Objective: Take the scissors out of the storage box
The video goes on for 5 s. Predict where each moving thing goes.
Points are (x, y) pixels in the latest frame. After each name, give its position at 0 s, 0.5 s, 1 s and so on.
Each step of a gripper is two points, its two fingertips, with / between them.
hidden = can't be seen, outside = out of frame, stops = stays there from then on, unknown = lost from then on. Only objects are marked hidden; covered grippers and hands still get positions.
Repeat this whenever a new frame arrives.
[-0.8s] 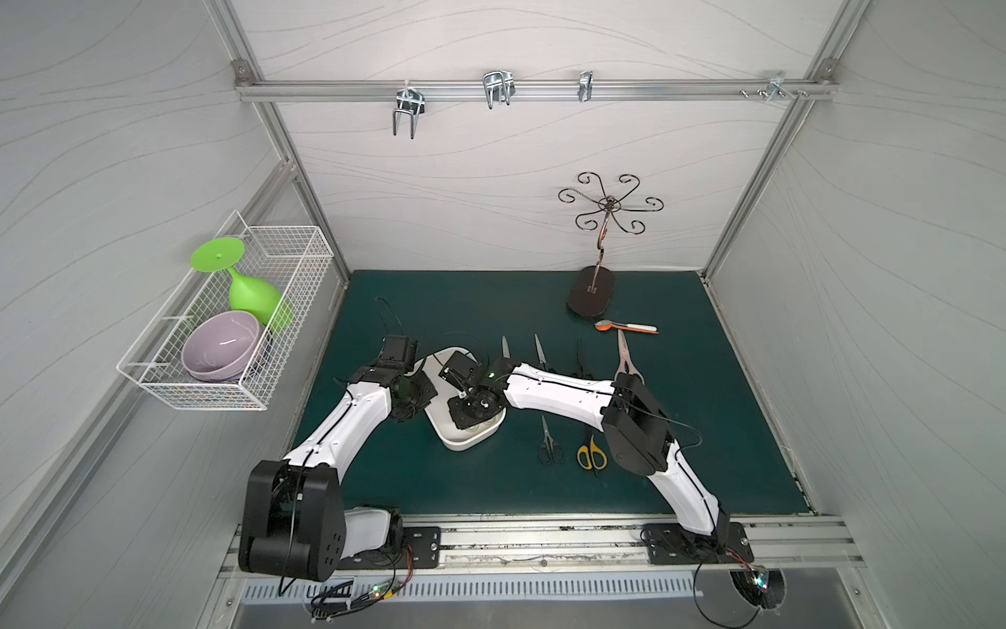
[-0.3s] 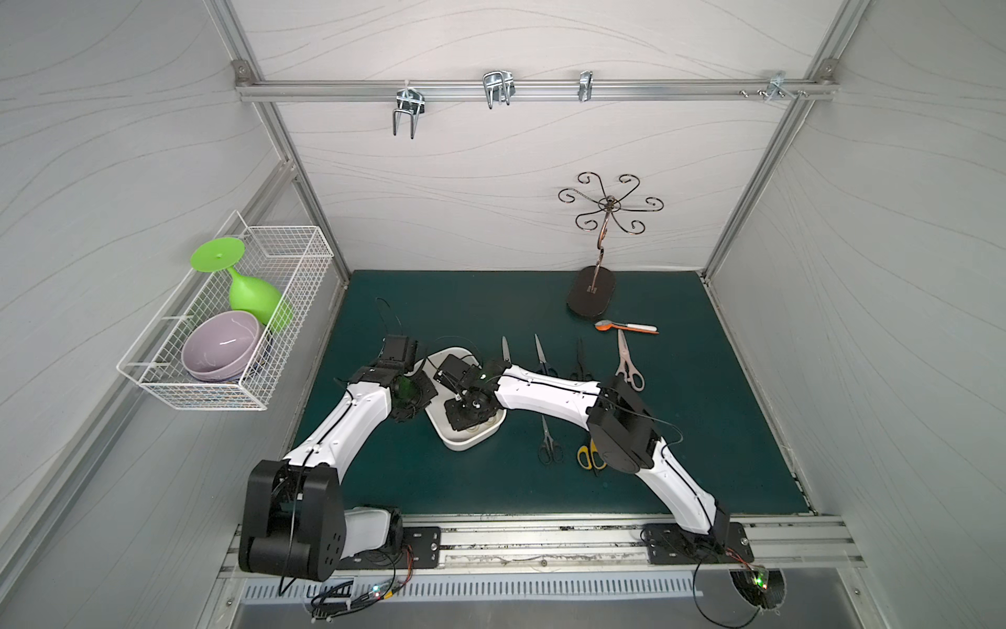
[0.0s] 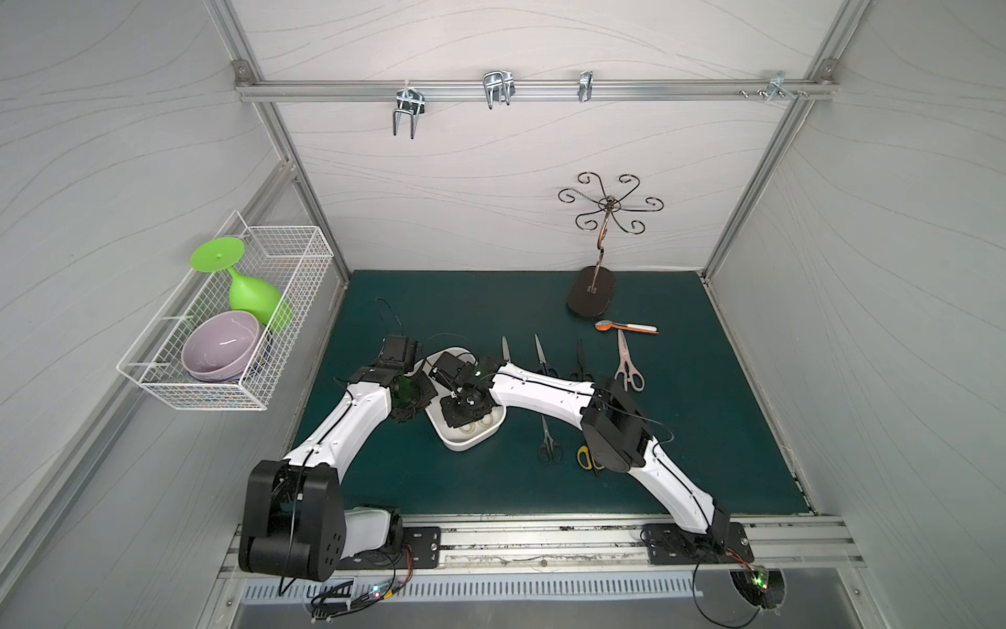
white storage box: (462, 399) (461, 398) (462, 398) (459, 398) (448, 391) (438, 379) (434, 372) stops
cream-handled scissors: (465, 403) (465, 401) (465, 390) (458, 371) (479, 370) (507, 401) (515, 427) (510, 435) stops
left gripper: (434, 395)/(428, 401) (432, 393)/(426, 399) (433, 392)/(427, 398) (432, 392)/(425, 398) (423, 387)/(416, 395) (414, 377)/(407, 385) (410, 356)/(411, 369) (408, 338)/(420, 354) stops
right gripper: (450, 418)/(467, 407) (453, 420)/(468, 409) (460, 408)/(472, 401) (459, 391)/(470, 384) (481, 389)/(493, 384) (504, 416)/(517, 413) (508, 437)/(522, 435) (501, 444)/(516, 442) (497, 448)/(517, 447) (494, 447)/(518, 446) (530, 411)/(543, 399)

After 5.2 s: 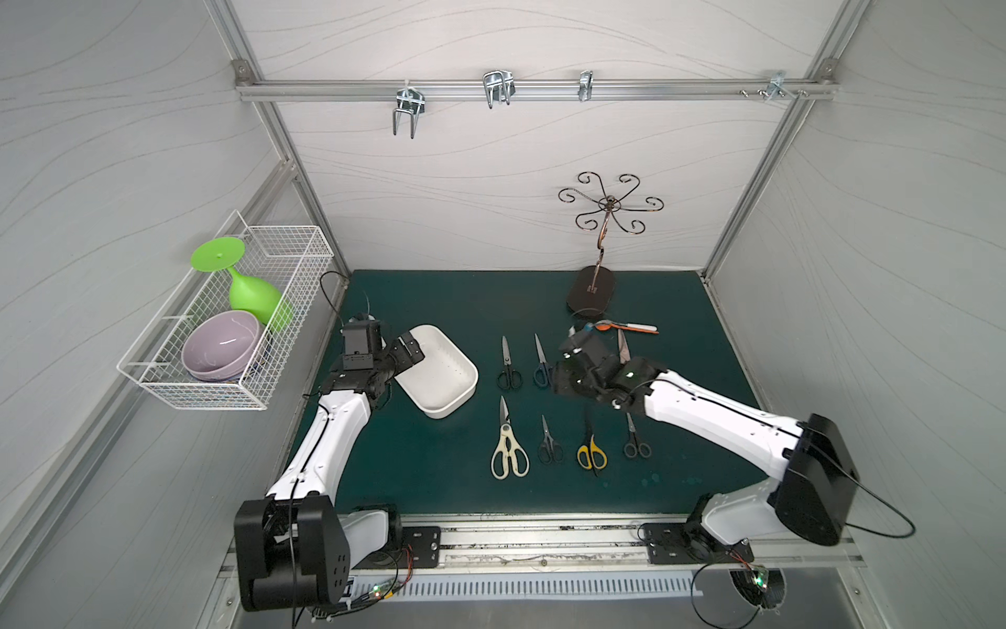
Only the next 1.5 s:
left gripper: (410, 333)/(423, 357) (424, 365)/(431, 390) (426, 355)/(431, 379) (428, 354)/(432, 379)
right gripper: (555, 387)/(560, 368) (637, 385)/(640, 363) (636, 391)/(636, 370) (632, 381)/(630, 359)

